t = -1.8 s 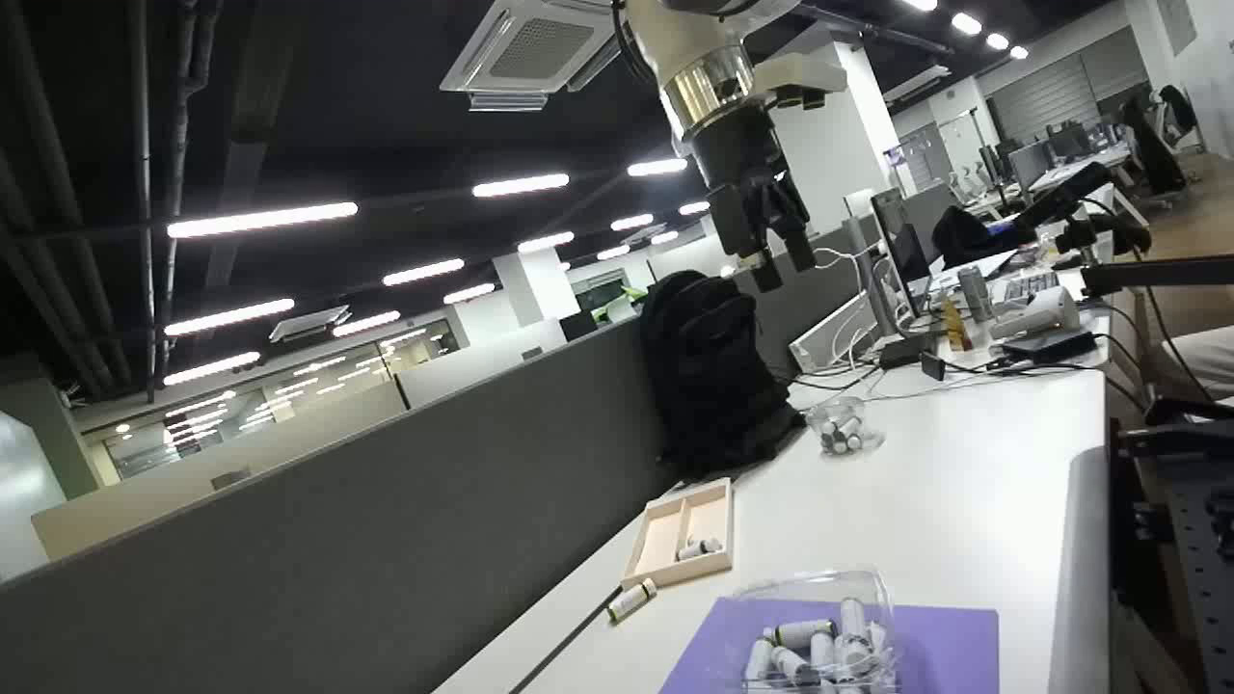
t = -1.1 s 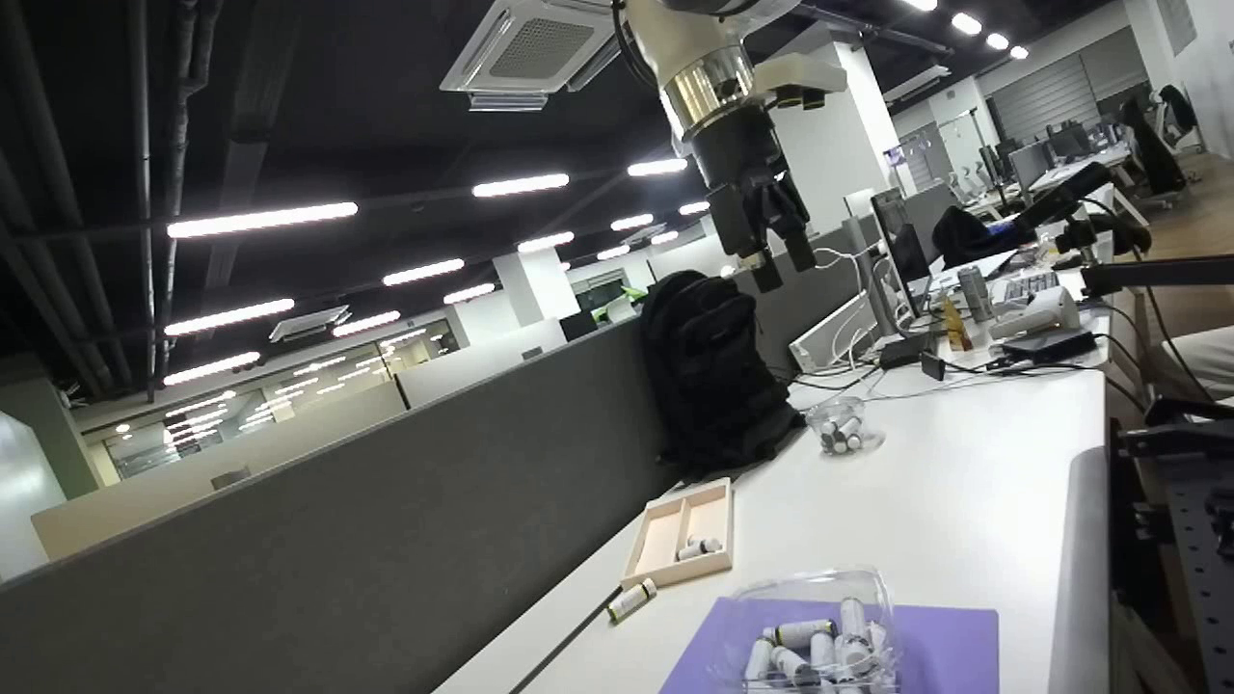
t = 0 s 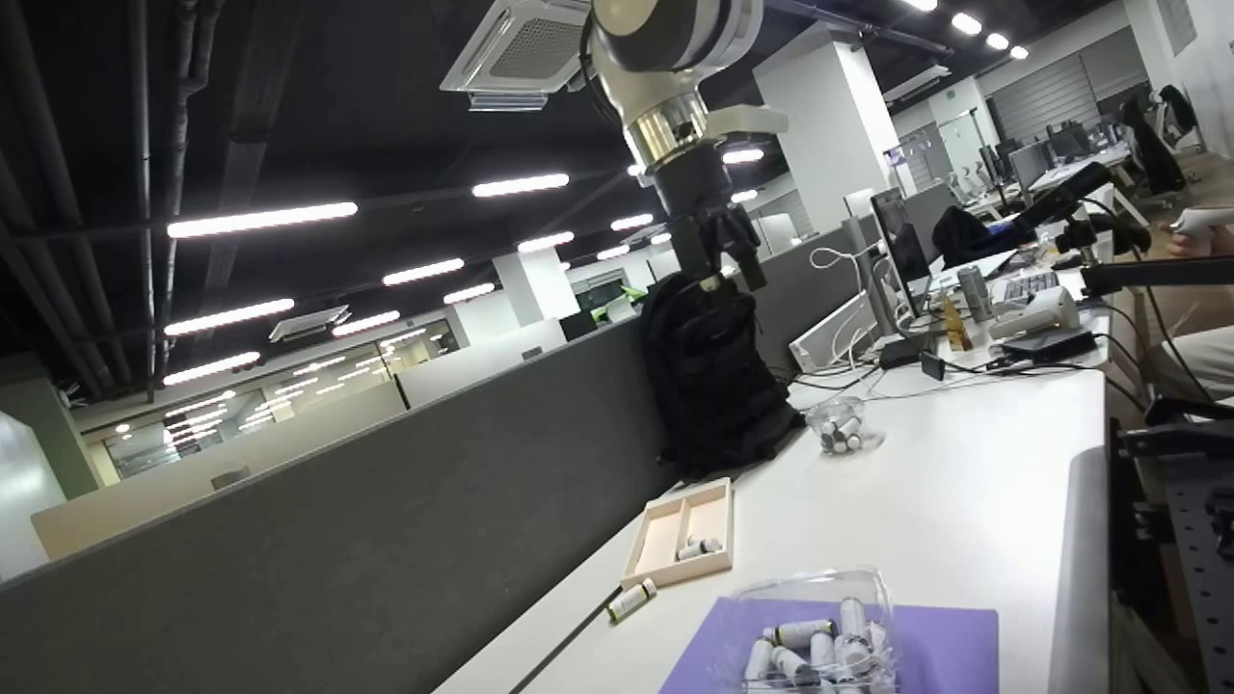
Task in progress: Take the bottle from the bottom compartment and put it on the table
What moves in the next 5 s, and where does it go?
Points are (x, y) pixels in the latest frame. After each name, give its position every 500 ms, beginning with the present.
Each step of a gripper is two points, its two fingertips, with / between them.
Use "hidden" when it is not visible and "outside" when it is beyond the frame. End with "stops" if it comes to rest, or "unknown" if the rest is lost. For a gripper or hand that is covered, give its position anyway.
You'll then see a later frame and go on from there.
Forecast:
gripper: (755, 289)/(727, 308) (658, 335)/(628, 357) (636, 376)/(604, 396) (637, 383)/(605, 403) (674, 418)/(645, 442) (687, 457)/(658, 482) (715, 490)/(688, 518) (724, 503)/(699, 533) (726, 515)/(707, 543) (724, 531)/(716, 543) (720, 537)/(720, 537)

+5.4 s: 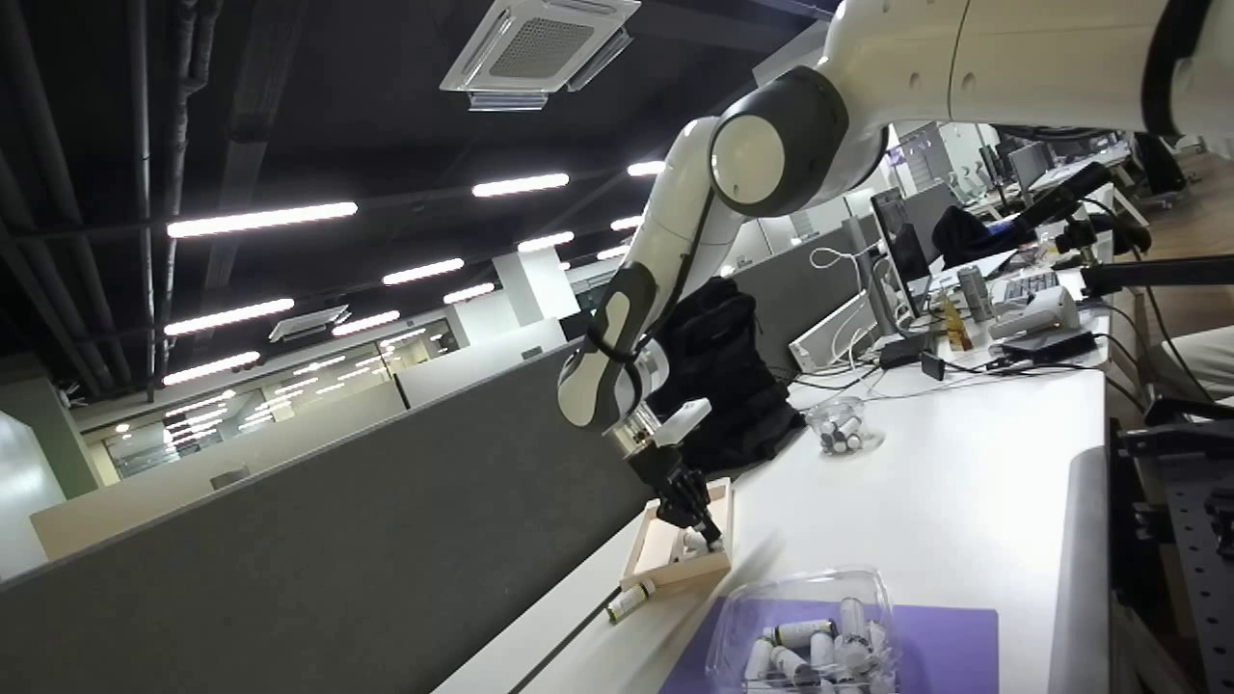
small white bottle: (692, 553) (693, 554) (694, 555) (694, 555) (694, 554) (694, 554) (694, 553) (698, 556) (711, 562) (715, 554) (728, 566)
small white bottle with green band: (630, 600) (630, 600) (630, 600) (630, 600) (630, 600) (630, 600) (630, 600) (632, 603) (636, 614) (638, 624) (638, 625)
gripper: (716, 537)/(715, 538) (688, 515)/(679, 534) (673, 487)/(654, 517) (678, 482)/(658, 511) (690, 504)/(673, 535) (702, 516)/(686, 547) (704, 532)/(696, 549) (701, 544)/(697, 554) (710, 550)/(708, 559) (711, 540)/(712, 551) (719, 562)/(722, 573)

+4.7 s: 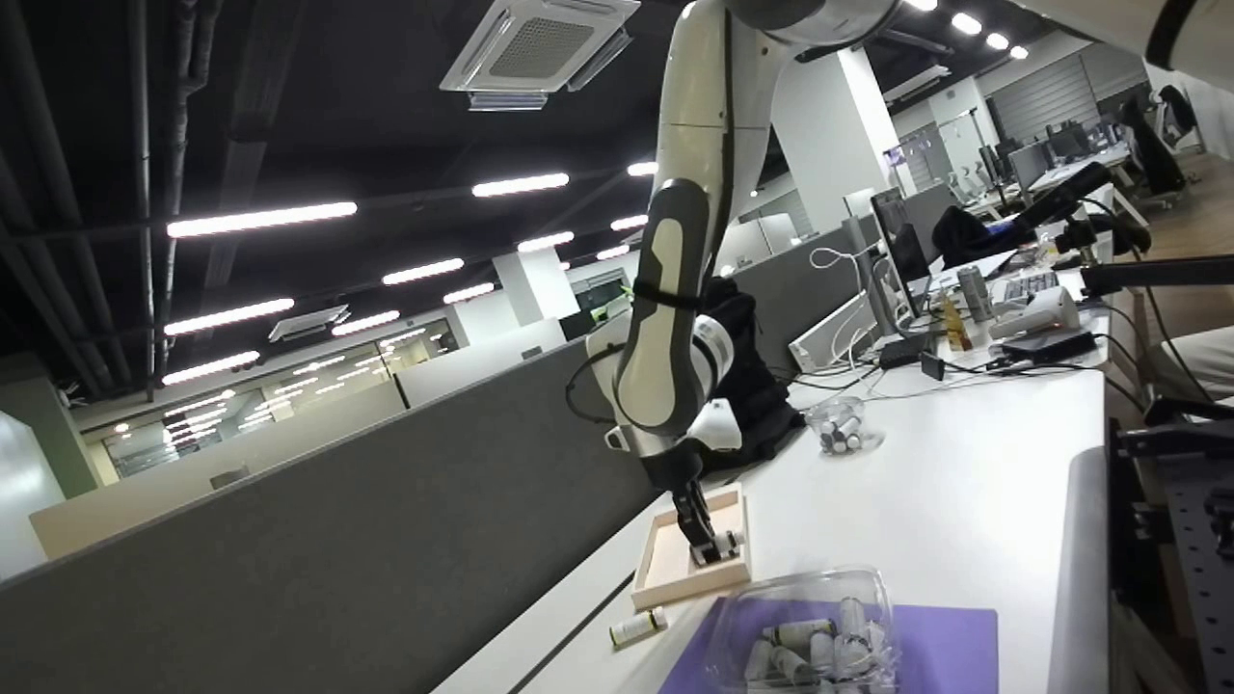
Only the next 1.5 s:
small white bottle: (715, 551) (734, 574) (745, 582) (745, 580)
gripper: (711, 546)/(713, 556) (727, 573)/(731, 584) (731, 578)/(743, 605) (705, 561)/(725, 596)

